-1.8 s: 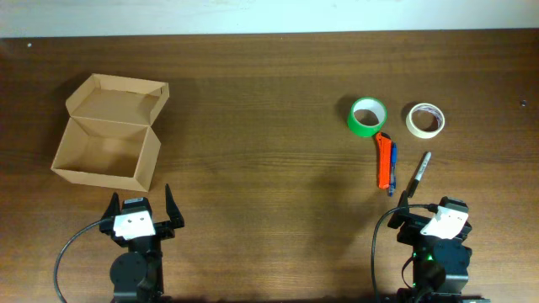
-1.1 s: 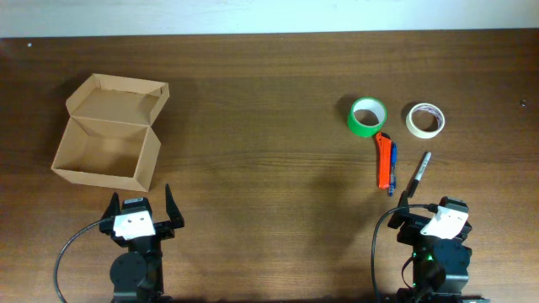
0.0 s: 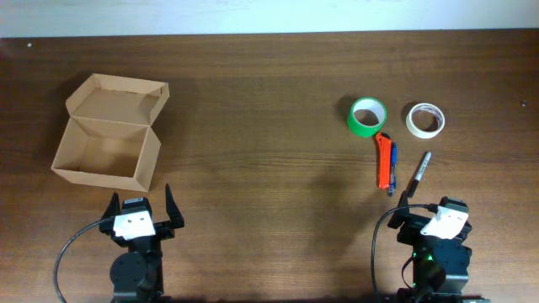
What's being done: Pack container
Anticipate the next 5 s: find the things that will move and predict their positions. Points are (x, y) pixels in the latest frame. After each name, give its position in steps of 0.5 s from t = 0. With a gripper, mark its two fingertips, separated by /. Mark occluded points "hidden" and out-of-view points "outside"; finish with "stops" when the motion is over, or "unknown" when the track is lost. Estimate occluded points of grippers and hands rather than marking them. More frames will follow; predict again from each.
robot's left gripper: (118, 195)/(165, 186) (118, 195)/(165, 186) (129, 189)/(176, 185) (122, 172)/(172, 171) (116, 99)/(168, 108) (156, 122)/(200, 134) (158, 116)/(202, 128) (125, 136)/(165, 132) (124, 140)/(155, 136) (127, 143)/(154, 141) (143, 149)/(149, 148)
robot's right gripper: (405, 193)/(449, 204) (405, 193)/(449, 204) (398, 192)/(441, 202) (404, 175)/(442, 188) (414, 138)/(457, 157) (390, 147)/(430, 164) (456, 113)/(496, 138) (503, 116)/outside stops

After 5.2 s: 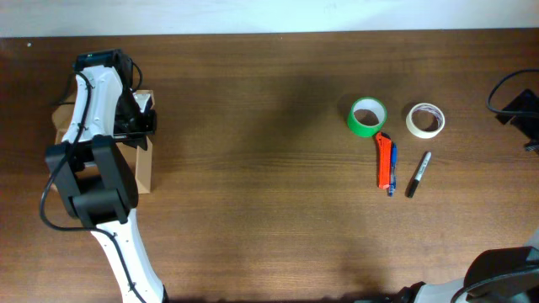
open cardboard box: (104, 141) (117, 114) (210, 82) (251, 104) (254, 124) stops
robot's left gripper: (146, 150)/(146, 150) (163, 121)/(163, 121) (256, 102)/(256, 102) (297, 119)/(298, 119) (295, 134)/(296, 134) (285, 133)/(300, 132) (279, 107)/(303, 108) (144, 53)/(178, 45) (82, 76)/(128, 59) stops
robot's right gripper: (502, 117)/outside (502, 117)/outside (502, 117)/outside (502, 117)/outside (502, 117)/outside (509, 109)/outside (508, 108)/outside (445, 103)/(472, 118) (389, 108)/(411, 120) (379, 109)/(396, 122) (378, 127)/(379, 128)

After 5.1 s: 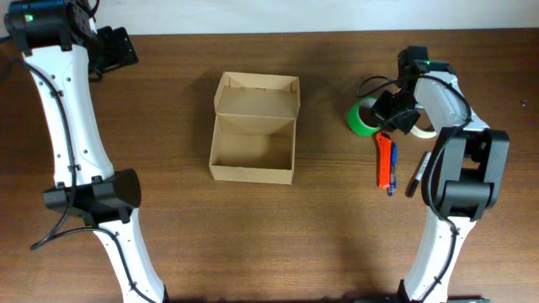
green tape roll: (366, 116) (350, 95) (296, 81) (236, 126) (240, 137) (239, 141) stops
robot's right gripper: (378, 128)/(379, 128) (378, 98)/(379, 98) (290, 84)/(290, 84) (253, 118)/(253, 118) (255, 129)/(255, 128) (251, 132)/(251, 132) (249, 141)/(259, 135) (309, 73)/(331, 63) (477, 85)/(502, 97) (441, 122)/(459, 134) (434, 127)/(449, 137)

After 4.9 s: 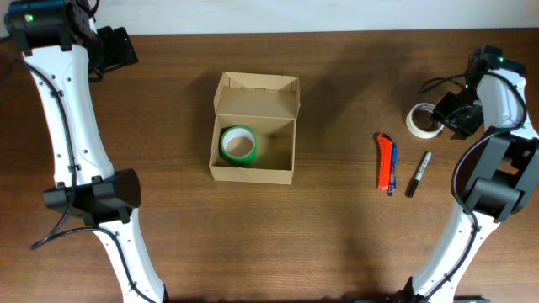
white masking tape roll: (425, 120) (425, 125) (423, 107) (295, 99) (244, 126) (238, 132) (241, 139) (241, 141) stops
robot's right gripper: (435, 126)/(451, 137) (437, 137)/(437, 137) (437, 108)/(437, 108) (308, 70)/(308, 69) (258, 116)/(258, 115) (252, 122)/(252, 121) (253, 131)/(254, 131) (250, 136)/(254, 133) (257, 129)/(266, 123) (381, 43)/(403, 39) (400, 133)/(417, 135)

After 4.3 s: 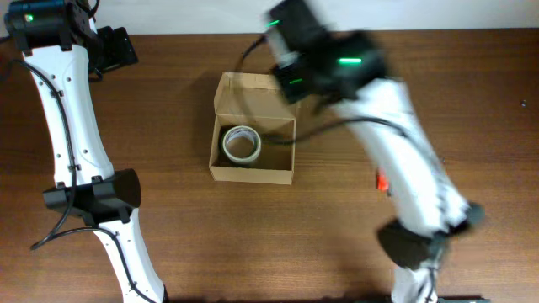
orange utility knife: (384, 162) (384, 162) (384, 162) (384, 162) (384, 162) (381, 161) (381, 160) (355, 136) (304, 108) (253, 136) (251, 145)
robot's right gripper: (296, 73)/(314, 64) (422, 98)/(441, 100) (373, 156)/(390, 158) (370, 156)/(389, 159) (372, 156)/(391, 159) (370, 161)/(389, 164) (378, 162)/(381, 162) (389, 108)/(392, 108) (294, 113)/(296, 111) (252, 134)/(252, 132) (251, 148)/(251, 146)

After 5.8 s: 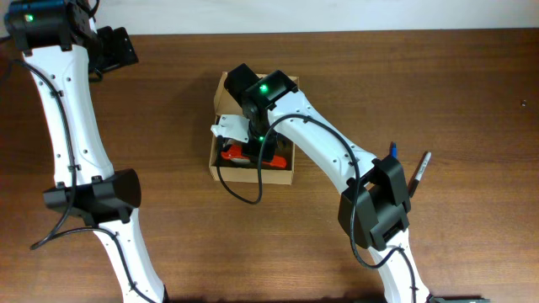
white masking tape roll: (242, 145) (241, 150) (242, 151) (243, 153) (245, 155) (247, 166) stops
orange utility knife: (253, 157) (245, 168) (245, 170) (246, 171) hidden hidden hidden hidden hidden hidden hidden
blue pen: (392, 169) (392, 169) (392, 169) (392, 169) (392, 169) (392, 169) (392, 169) (392, 169) (392, 169) (389, 152) (381, 86)
robot's right gripper: (254, 157)/(255, 155) (247, 169)/(247, 167) (251, 166)/(251, 164) (251, 172)/(254, 158) (257, 167)/(262, 147) (379, 62)/(414, 44) (412, 138)/(436, 142) (390, 163)/(410, 168) (388, 168)/(392, 169) (390, 160)/(391, 160) (345, 85)/(345, 85)

